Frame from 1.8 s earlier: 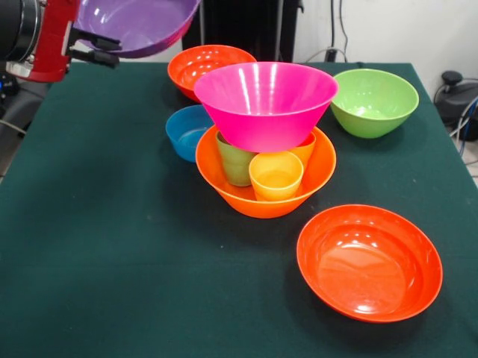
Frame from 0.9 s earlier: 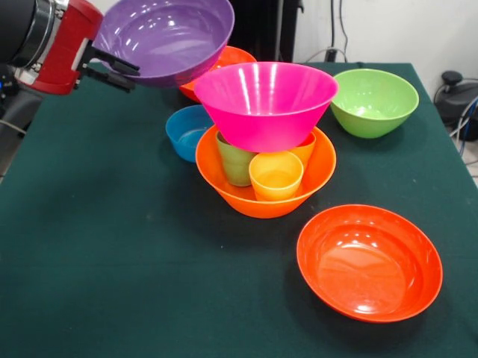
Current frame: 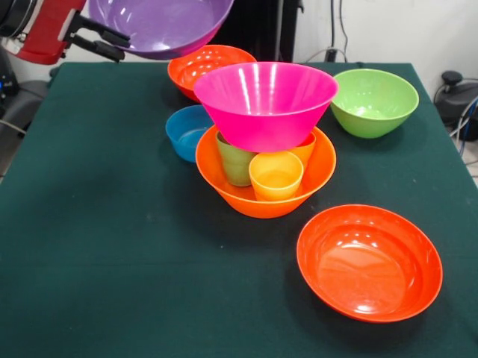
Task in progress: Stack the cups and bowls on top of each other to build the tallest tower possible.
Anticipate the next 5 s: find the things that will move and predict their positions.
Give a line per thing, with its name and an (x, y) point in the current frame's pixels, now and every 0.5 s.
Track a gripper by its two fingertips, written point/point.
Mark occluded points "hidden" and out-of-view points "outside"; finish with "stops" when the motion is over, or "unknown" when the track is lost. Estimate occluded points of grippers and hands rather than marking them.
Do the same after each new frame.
purple bowl: (161, 13) (174, 10) (182, 22) (186, 28) (195, 32) (207, 36) (218, 40) (227, 40) (240, 40) (249, 44) (255, 49)
gripper: (125, 49)/(125, 49) (140, 42)/(140, 42) (144, 56)/(144, 56) (143, 62)/(143, 62) (152, 63)/(152, 63) (165, 68)/(165, 68) (175, 74)/(175, 74) (183, 72)/(183, 72) (194, 70)/(194, 70) (205, 77)/(205, 77) (208, 79)/(208, 79)

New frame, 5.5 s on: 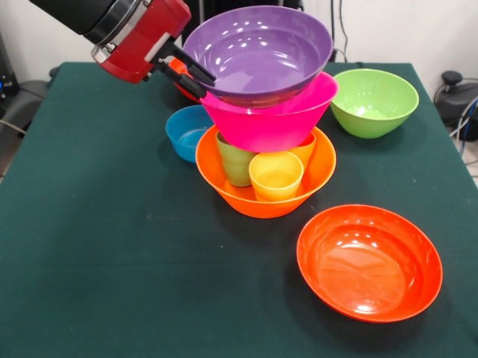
purple bowl: (258, 56) (265, 71) (270, 78) (271, 78) (270, 78) (271, 76) (271, 71) (264, 66) (251, 61) (232, 59) (226, 54)
gripper: (209, 88)/(209, 88) (214, 100)/(214, 100) (217, 105)/(217, 105) (218, 105)/(218, 105) (218, 105)/(218, 105) (218, 105)/(218, 105) (221, 100)/(221, 100) (218, 95)/(218, 95) (201, 88)/(201, 88) (182, 86)/(182, 86) (178, 79)/(178, 79)

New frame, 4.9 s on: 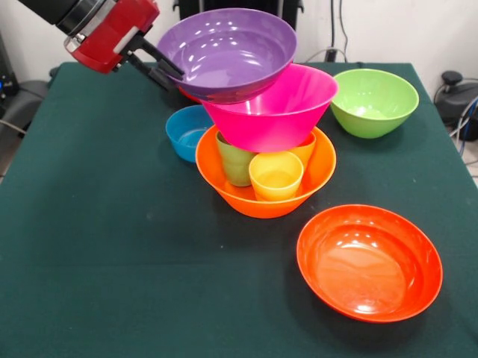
purple bowl: (226, 55) (226, 47) (227, 52) (238, 57) (247, 60) (252, 61) (253, 64) (256, 66) (260, 68) (264, 76) (268, 79)
gripper: (177, 81)/(177, 81) (179, 72)/(179, 72) (177, 73)/(177, 73) (189, 75)/(189, 75) (202, 77)/(202, 77) (210, 76)/(210, 76) (207, 77)/(207, 77) (211, 79)/(211, 79) (215, 80)/(215, 80) (218, 88)/(218, 88) (223, 89)/(223, 89)

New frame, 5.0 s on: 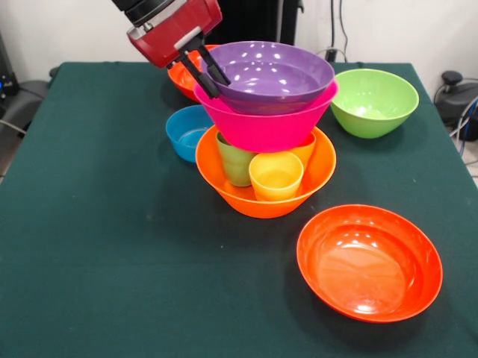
purple bowl: (268, 79) (270, 79) (275, 80) (288, 84) (291, 91) (287, 112) (283, 111) stops
pink bowl: (266, 106) (266, 106) (267, 107) (270, 111) (274, 115) (284, 114) (284, 110) stops
gripper: (223, 89)/(223, 89) (226, 90)/(226, 90) (232, 91)/(232, 91) (254, 100)/(254, 100) (254, 109)/(254, 109) (253, 116)/(250, 119) (258, 110)/(232, 133) (261, 100)/(235, 124) (255, 61)/(227, 86) (273, 60)/(243, 82) (326, 79)/(299, 97)

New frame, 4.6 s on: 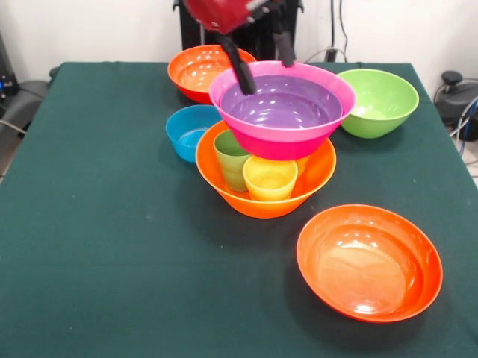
gripper: (281, 62)/(251, 83) (332, 82)/(306, 100) (338, 96)/(311, 114) (324, 91)/(296, 110) (311, 95)/(281, 114) (307, 118)/(277, 137) (319, 115)/(290, 134) (309, 108)/(279, 127) (293, 104)/(261, 121) (287, 115)/(254, 131) (292, 117)/(258, 133)

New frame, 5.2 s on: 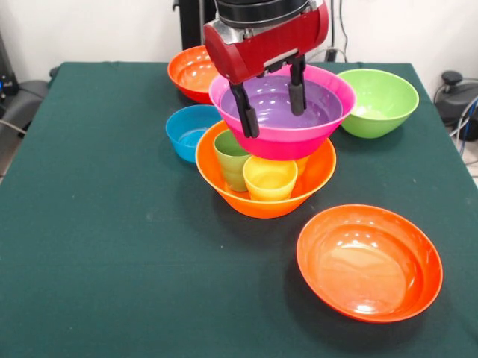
gripper: (296, 114)/(262, 131) (309, 110)/(274, 128) (317, 130)/(278, 148) (296, 182)/(256, 199) (297, 204)/(261, 220) (315, 216)/(280, 233) (325, 218)/(291, 235) (331, 224)/(299, 240) (331, 231)/(302, 246) (329, 239)/(300, 254) (322, 251)/(292, 266)

